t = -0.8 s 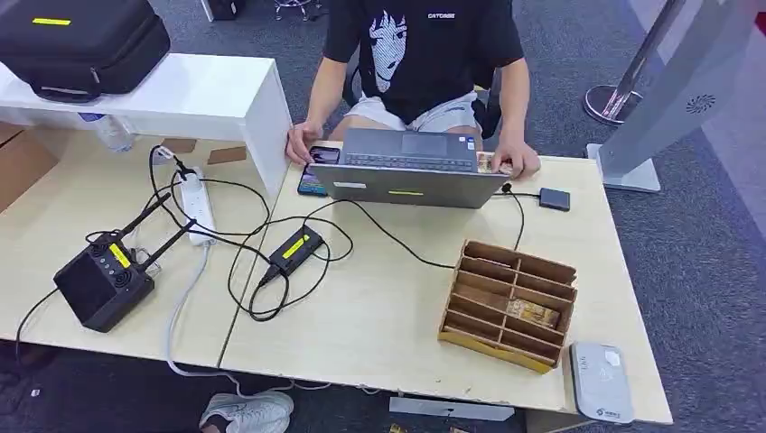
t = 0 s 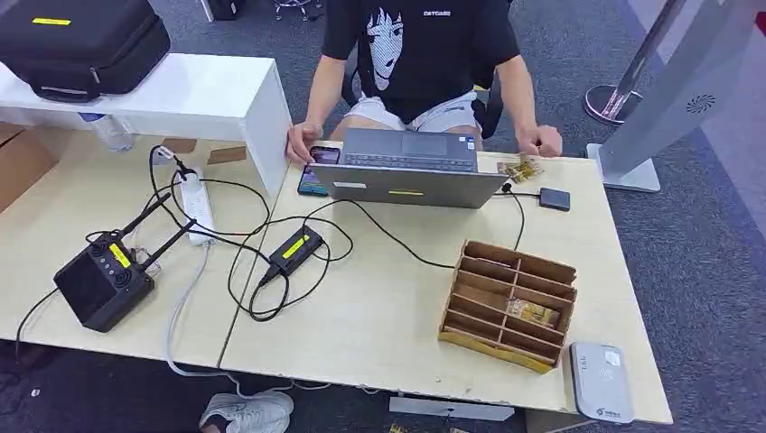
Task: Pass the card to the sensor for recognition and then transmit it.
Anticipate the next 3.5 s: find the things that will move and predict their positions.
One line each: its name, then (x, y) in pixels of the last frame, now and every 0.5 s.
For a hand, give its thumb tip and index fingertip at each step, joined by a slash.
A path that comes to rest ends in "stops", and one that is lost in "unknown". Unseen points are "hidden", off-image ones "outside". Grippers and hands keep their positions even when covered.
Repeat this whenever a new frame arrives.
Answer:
yellow printed card: (537, 145) (434, 99) (419, 120) (468, 74) (527, 350) stops
yellow printed card: hidden hidden hidden (454, 108) (464, 120) (474, 179) (484, 238) (492, 286)
left hand: (316, 139)/(312, 163) (425, 79)/(423, 94) (418, 114)/(409, 120) (457, 77)/(466, 69) (519, 343)/(533, 350) (504, 320)/(517, 327) (489, 296)/(501, 304) (478, 278)/(488, 286)
right hand: (536, 152)/(542, 148) (442, 114)/(432, 120) (423, 114)/(425, 124) (442, 100)/(445, 114) (469, 121)/(462, 129) (508, 112)/(500, 122) (547, 103)/(537, 115) (578, 96)/(567, 109)

